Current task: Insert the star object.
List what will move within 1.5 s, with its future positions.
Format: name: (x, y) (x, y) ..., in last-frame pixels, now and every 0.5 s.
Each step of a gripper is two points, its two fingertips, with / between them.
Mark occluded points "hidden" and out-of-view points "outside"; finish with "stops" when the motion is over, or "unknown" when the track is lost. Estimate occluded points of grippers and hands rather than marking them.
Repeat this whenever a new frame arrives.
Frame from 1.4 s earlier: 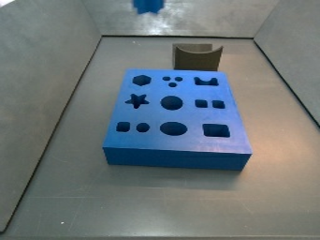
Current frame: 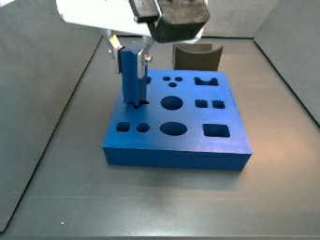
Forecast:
blue star peg: (134, 75) (135, 77) (135, 79) (135, 86)
robot gripper: (119, 73)/(142, 78) (120, 74)/(141, 80) (121, 76)/(139, 84) (121, 80)/(135, 90)

